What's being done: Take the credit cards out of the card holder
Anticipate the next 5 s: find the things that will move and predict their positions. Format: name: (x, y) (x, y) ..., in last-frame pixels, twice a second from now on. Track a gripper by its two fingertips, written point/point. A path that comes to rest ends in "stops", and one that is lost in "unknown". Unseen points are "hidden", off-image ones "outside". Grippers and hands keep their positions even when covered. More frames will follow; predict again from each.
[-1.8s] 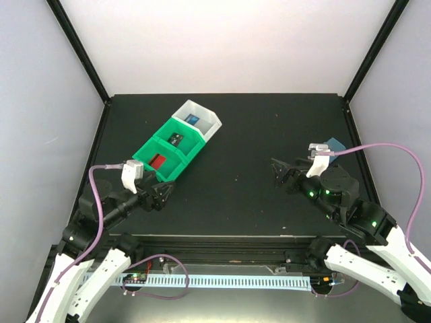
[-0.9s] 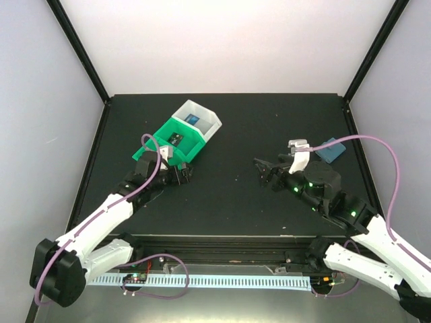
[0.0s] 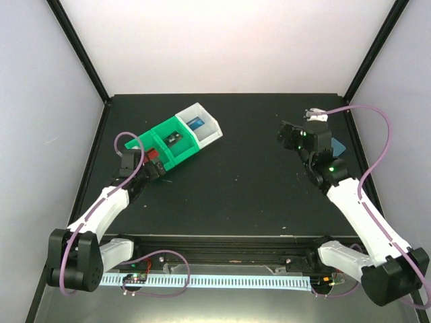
blue card holder: (331, 150) (331, 150) (331, 150) (331, 150) (319, 150) (299, 154) (281, 162) hidden hidden (275, 164) (274, 164)
left gripper: (160, 162)/(164, 172) (169, 166)/(167, 176) (174, 171)/(168, 182) (174, 174)/(168, 185) stops
right gripper: (282, 121)/(278, 139) (307, 124)/(302, 139) (321, 129)/(316, 140) (322, 133)/(317, 143) (308, 136)/(305, 146) (285, 141)/(286, 151) (263, 154)/(266, 164) (253, 164)/(257, 175) (261, 163)/(263, 173) (278, 155)/(276, 162) (276, 159)/(274, 163)

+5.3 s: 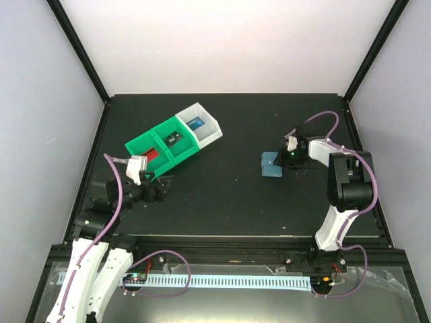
blue card holder: (272, 164) (258, 172) (228, 185) (211, 191) (216, 196) (216, 197) (218, 198) (219, 199) (219, 201) (221, 203) (223, 204)
left gripper: (174, 176)/(169, 187) (180, 180)/(175, 188) (195, 188)/(191, 194) (210, 194)/(210, 198) (215, 199)/(215, 203) (218, 200)/(218, 203) (218, 198)/(218, 202) (218, 198)/(218, 202) (209, 201)/(208, 205) stops
right gripper: (275, 160)/(273, 164) (265, 169)/(265, 172) (235, 181)/(235, 184) (217, 187)/(217, 191) (220, 192)/(220, 196) (221, 194)/(221, 197) (221, 195)/(221, 198) (222, 196)/(222, 199) (224, 197)/(224, 201) (225, 200)/(226, 203) (223, 201)/(225, 205)

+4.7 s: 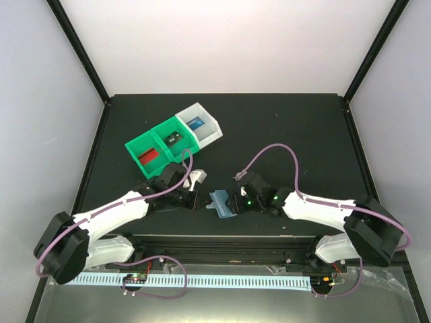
right gripper: (226, 201)/(227, 205) (221, 201)/(223, 205) (230, 199)/(232, 205) (236, 203)/(237, 207) (237, 206)/(238, 210) (237, 207)/(238, 210) (238, 207)/(239, 211) (237, 206)/(238, 209) (232, 201)/(233, 205) (219, 207)/(221, 211) (220, 208)/(222, 213)

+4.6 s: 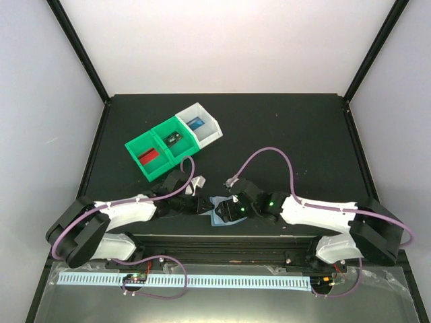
right gripper: (215, 209)/(218, 214) (222, 207)/(223, 212) (228, 205)/(229, 211) (236, 201)/(237, 208) (231, 204)/(233, 209) (230, 205)/(232, 210) (232, 205)/(232, 210) (233, 205)/(232, 211) (227, 205)/(229, 210) (230, 205)/(231, 210) (234, 207)/(234, 212)

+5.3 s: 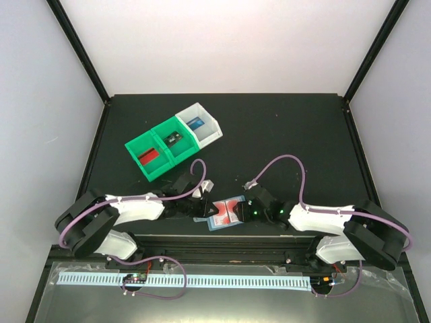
left gripper: (219, 210)/(218, 213) (220, 210)/(218, 214) (221, 211)/(219, 214) (221, 211)/(220, 214) (213, 209)/(211, 214) (205, 208)/(203, 213) (209, 209)/(207, 213) (210, 209)/(207, 213) (210, 209)/(207, 213) (210, 209)/(207, 213) (213, 206)/(211, 210)
right gripper: (233, 207)/(234, 211) (231, 207)/(232, 210) (227, 206)/(228, 210) (221, 206)/(222, 209) (217, 208)/(219, 211) (217, 211)/(218, 213) (220, 211)/(221, 214) (223, 211)/(224, 214) (226, 211)/(227, 214) stops

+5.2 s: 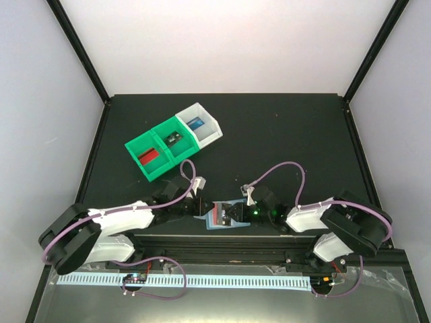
black VIP card: (224, 215) (225, 213) (228, 211) (232, 203) (233, 189) (232, 179) (228, 176) (224, 178) (220, 186) (224, 209) (227, 222)
left gripper: (215, 205)/(213, 208) (215, 209)/(213, 213) (215, 208)/(214, 211) (216, 203)/(215, 206) (217, 192)/(216, 196) (218, 185)/(217, 189) (219, 184)/(219, 187) (214, 186)/(214, 189) (209, 193)/(209, 196) (212, 212)/(211, 215) (214, 225)/(213, 227)
right gripper: (226, 211)/(227, 213) (227, 208)/(227, 212) (232, 206)/(232, 209) (237, 199)/(238, 202) (239, 186)/(239, 189) (239, 177)/(239, 180) (235, 174)/(236, 177) (235, 178)/(235, 183) (238, 187)/(236, 193) (239, 195)/(233, 204) (234, 205)/(229, 214)

